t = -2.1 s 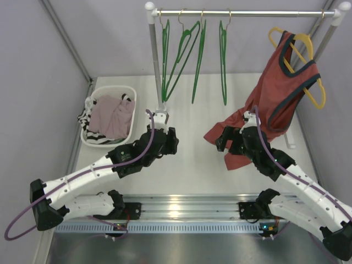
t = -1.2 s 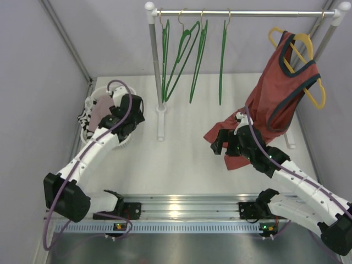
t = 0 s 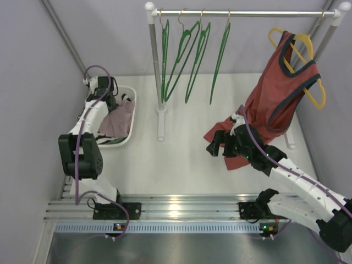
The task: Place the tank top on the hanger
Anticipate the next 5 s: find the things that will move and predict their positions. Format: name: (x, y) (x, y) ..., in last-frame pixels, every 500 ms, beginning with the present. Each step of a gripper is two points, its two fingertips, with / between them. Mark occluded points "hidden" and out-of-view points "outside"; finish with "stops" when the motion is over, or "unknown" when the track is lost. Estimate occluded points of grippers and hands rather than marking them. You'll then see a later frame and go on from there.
pink tank top: (113, 117) (113, 95) (106, 102) (130, 126) (156, 149) (167, 167) (167, 168) (169, 169) (176, 170) (180, 168) (180, 167)
robot's left gripper: (107, 110)/(107, 110) (98, 82)/(98, 82) (81, 51)/(81, 51) (115, 88)/(115, 88) (158, 137)/(158, 137) (175, 181)/(179, 181) (166, 170)/(176, 169) (162, 165)/(172, 163) (165, 164)/(175, 163) (172, 156)/(182, 156) (172, 151)/(183, 150)
robot's right gripper: (207, 148)/(225, 148) (206, 146)/(223, 146) (206, 147)/(223, 146) (206, 146)/(223, 146) (206, 146)/(223, 146) (203, 158)/(219, 158) (198, 164)/(210, 165) (201, 166)/(202, 166) (212, 158)/(212, 158) (216, 153)/(216, 153) (212, 146)/(213, 146)

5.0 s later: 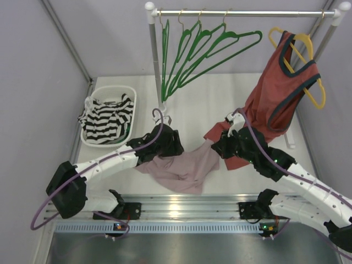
pink tank top: (180, 167) (175, 170) (175, 170) (175, 170) (177, 170) (178, 169) (179, 150) (190, 124) (198, 127) (197, 144) (198, 155)
robot's left gripper: (172, 151)/(183, 150) (177, 151)/(187, 150) (183, 156)/(192, 155) (190, 157)/(192, 157) (178, 168)/(178, 168) (175, 168)/(175, 168) (175, 144)/(175, 144) (164, 84)/(164, 84) (161, 87)/(161, 87) (171, 165)/(171, 165) (171, 165)/(178, 165)
robot's right gripper: (212, 146)/(213, 146) (193, 163)/(193, 163) (192, 162)/(192, 162) (191, 162)/(192, 162) (205, 163)/(212, 162) (212, 166)/(218, 166) (216, 142)/(216, 142) (237, 93)/(237, 93) (236, 80)/(236, 80) (225, 166)/(225, 166) (222, 166)/(229, 167)

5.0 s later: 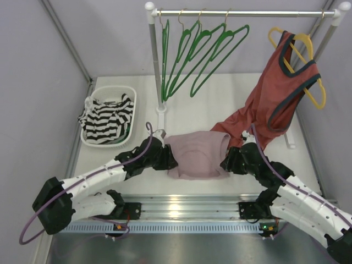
green hanger: (221, 55) (221, 55) (221, 55) (221, 55) (222, 57) (223, 58) (224, 57) (226, 56) (229, 54) (235, 56) (237, 88)
robot's left gripper: (170, 165)/(177, 164) (164, 157)/(171, 156) (163, 155)/(171, 155) stops
robot's right gripper: (221, 164)/(230, 166) (220, 104)/(234, 107) (214, 50)/(234, 55) (212, 50)/(230, 53) (219, 54)/(229, 55) (222, 55)/(229, 55) (223, 56)/(227, 55) (226, 56)/(227, 56) (228, 51)/(229, 51) (234, 54)/(235, 54) (241, 85)/(242, 85)

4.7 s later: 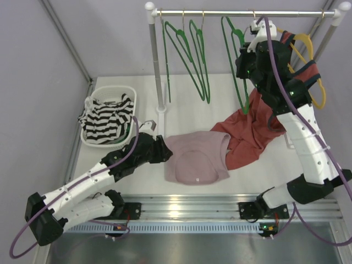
pink tank top: (197, 158) (197, 158) (197, 158) (197, 158) (197, 158) (197, 154) (197, 154) (195, 155) (191, 158) (189, 160) (189, 161)
green hanger: (237, 60) (237, 112) (231, 144) (228, 153) (228, 161) (226, 173) (220, 176) (213, 174) (205, 176) (199, 176) (198, 176)
robot's left gripper: (165, 154)/(172, 153) (166, 157)/(174, 156) (169, 170)/(178, 170) (169, 172)/(175, 172) (170, 171)/(170, 171) (167, 164)/(167, 164) (166, 163)/(166, 163) (166, 162)/(166, 162) (162, 159)/(162, 159) (160, 157)/(160, 157) (159, 157)/(159, 157)
robot's right gripper: (238, 60)/(238, 60) (238, 112)/(239, 112) (232, 146)/(232, 146) (229, 153)/(230, 152) (230, 159)/(231, 159) (227, 172)/(228, 171) (223, 177)/(223, 176) (215, 172)/(215, 172) (208, 178)/(208, 178) (203, 179)/(204, 179) (203, 176)/(203, 176)

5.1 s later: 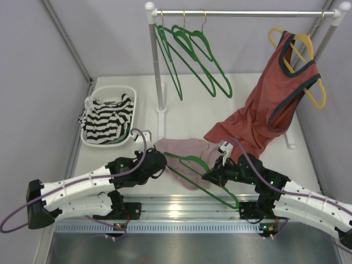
green hanger: (198, 175) (192, 175) (187, 173) (184, 172) (182, 171) (181, 170) (181, 170) (179, 174) (178, 177) stops
robot's left gripper: (158, 158)/(158, 158) (157, 156)/(157, 156) (161, 156)/(161, 156) (162, 157)/(164, 157) (159, 154)/(168, 154) (178, 150)/(187, 154) (184, 152)/(187, 153) (181, 157)/(181, 157) (181, 160)/(181, 160) stops
robot's right gripper: (202, 176)/(202, 176) (198, 178)/(198, 178) (193, 176)/(194, 175) (192, 173)/(192, 172) (190, 173)/(190, 173) (188, 173)/(188, 172) (187, 173)/(187, 172) (191, 166)/(197, 161) (199, 176)/(203, 174) (194, 183)/(202, 180) (201, 184)/(202, 183)

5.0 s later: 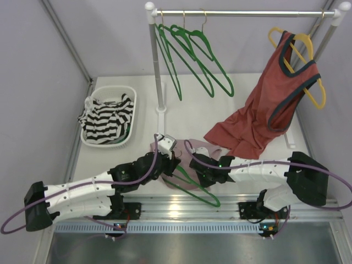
green hanger: (177, 177) (173, 170) (166, 165) (164, 163) (167, 160) (172, 150) (179, 149) (181, 147) (182, 146) stops
robot's left gripper: (180, 160)/(180, 160) (170, 151)/(170, 151) (161, 146)/(161, 146) (159, 147)/(159, 147) (163, 146)/(163, 146) (167, 137)/(167, 137) (173, 134)/(173, 134) (178, 134)/(178, 134) (186, 129)/(186, 129) (186, 126)/(186, 126) (181, 120)/(190, 124)
robot's right gripper: (201, 184)/(202, 183) (209, 182)/(209, 182) (213, 178)/(213, 178) (216, 177)/(216, 177) (207, 162)/(207, 162) (202, 153)/(203, 153) (198, 148)/(204, 146) (200, 149)/(213, 141) (197, 153)/(208, 140) (198, 154)/(203, 147) (202, 152)/(203, 151)

